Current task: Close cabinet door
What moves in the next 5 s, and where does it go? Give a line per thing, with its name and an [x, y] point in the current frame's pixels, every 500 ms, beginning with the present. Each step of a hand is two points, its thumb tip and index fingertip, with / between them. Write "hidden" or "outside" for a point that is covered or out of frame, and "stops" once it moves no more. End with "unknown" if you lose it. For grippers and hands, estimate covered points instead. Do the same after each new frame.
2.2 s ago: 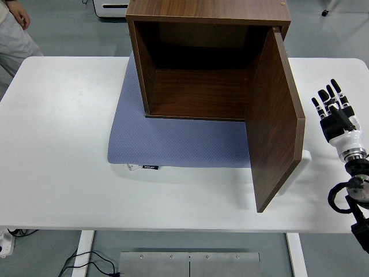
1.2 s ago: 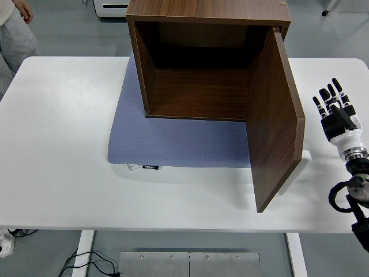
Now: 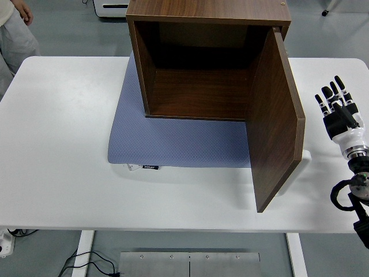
wooden cabinet door with white handle: [274, 119] [274, 119] [274, 119] [274, 119] [274, 119] [274, 119] [274, 119] [272, 119] [261, 118] [241, 113] [224, 104]
right black and white robot hand: [335, 104]/[336, 77] [335, 106]/[336, 78] [358, 113]/[358, 80] [368, 132]/[368, 94] [362, 160]/[357, 115] [334, 174]/[338, 135] [299, 199]/[304, 157] [279, 194]/[289, 152] [264, 188]/[266, 141] [246, 183]/[238, 132] [228, 175]/[218, 123]

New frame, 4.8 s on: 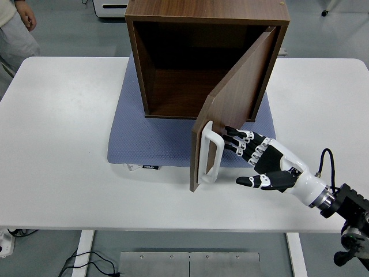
wooden cabinet door with white handle: [231, 109] [215, 97] [209, 90] [207, 82] [206, 73] [207, 68] stops
right black and white robot hand: [236, 181]/[226, 128] [217, 168]/[206, 117] [198, 164]/[188, 115] [190, 141]/[179, 96] [185, 113]/[179, 74] [194, 88]/[194, 57] [199, 106]/[193, 67] [229, 125]/[220, 81] [273, 122]/[270, 84] [299, 103]/[310, 77] [316, 104]/[322, 78]
human hand on the left: [29, 27]/[29, 31] [21, 17]/[19, 20] outside outside outside outside outside outside outside outside outside

